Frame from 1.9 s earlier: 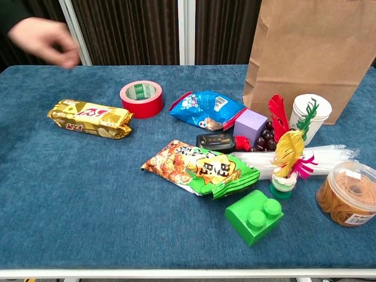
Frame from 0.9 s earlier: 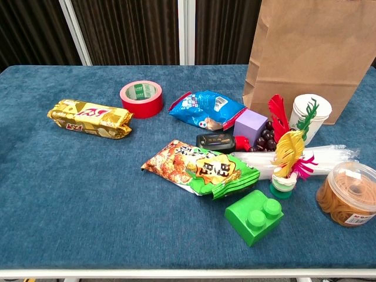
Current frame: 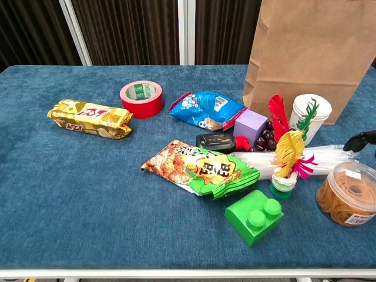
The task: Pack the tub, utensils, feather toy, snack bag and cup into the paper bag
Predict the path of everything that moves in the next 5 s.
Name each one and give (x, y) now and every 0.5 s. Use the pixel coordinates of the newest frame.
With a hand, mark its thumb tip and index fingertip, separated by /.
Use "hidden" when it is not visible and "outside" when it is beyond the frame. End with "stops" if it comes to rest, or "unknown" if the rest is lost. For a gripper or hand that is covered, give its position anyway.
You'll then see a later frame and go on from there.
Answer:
clear tub of rubber bands: (349, 194) (348, 194) (350, 186) hidden hidden hidden hidden hidden (322, 2) hidden (322, 1)
right robot hand: (375, 209)/(345, 149) (370, 217)/(325, 156) (370, 208)/(335, 157) outside outside outside outside (325, 1)/(300, 0) (326, 7)/(300, 0) outside (324, 5)/(300, 0)

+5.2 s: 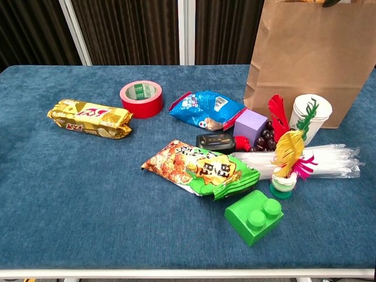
right robot hand: (324, 5)/(300, 0) (328, 2)/(302, 0) (327, 2)/(302, 0) (330, 2)/(304, 0) outside outside outside outside outside (354, 178)/(321, 139) (339, 177)/(313, 144)

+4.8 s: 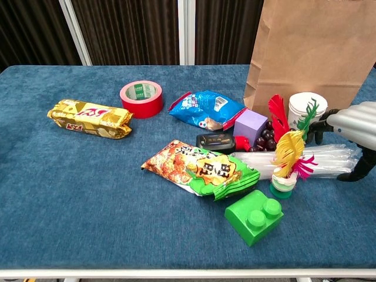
bundle of wrapped white utensils: (300, 163) (298, 165) (327, 134) (335, 7) hidden hidden hidden hidden hidden hidden hidden
colourful feather toy: (290, 150) (294, 158) (322, 247) stops
right robot hand: (339, 177)/(308, 141) (339, 176)/(320, 147) (375, 134)/(369, 106) outside outside outside outside outside outside outside outside

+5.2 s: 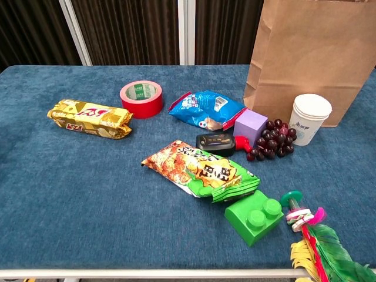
colourful feather toy: (321, 248) (321, 248) (321, 248) (321, 248) (321, 248) (321, 248) (318, 248) (314, 248) (318, 250) (310, 249) (305, 249)
right robot hand: outside outside (365, 26)/(327, 38) (375, 145)/(337, 128) (375, 219)/(328, 192) (363, 229)/(311, 202) (341, 225)/(298, 205) (329, 226)/(293, 208) (324, 228)/(303, 213) (319, 223)/(301, 210) (313, 223)/(306, 208)

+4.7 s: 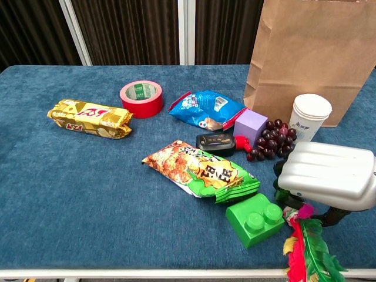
colourful feather toy: (308, 247) (303, 250) (286, 249) (281, 164) (277, 96) hidden hidden hidden (337, 1) (348, 1) (355, 2)
right robot hand: (313, 220)/(303, 207) (313, 224)/(308, 209) (318, 225)/(324, 210) (332, 139)/(346, 115) (343, 69)/(364, 40) outside outside outside outside outside outside

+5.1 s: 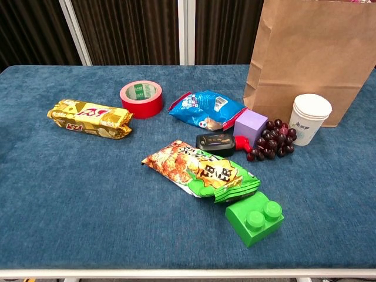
green and orange snack bag: (203, 173) (203, 173) (203, 173) (203, 173) (203, 173) (203, 173) (203, 175) (202, 178) (201, 174) (193, 134) (179, 81)
right robot hand: outside outside (356, 139)/(329, 106) (288, 155)/(237, 110) (218, 156)/(162, 104) (213, 164)/(163, 114) (210, 174)/(162, 127) (208, 181)/(163, 142) (205, 175)/(171, 146) (197, 133)/(169, 103) (186, 81)/(154, 46)

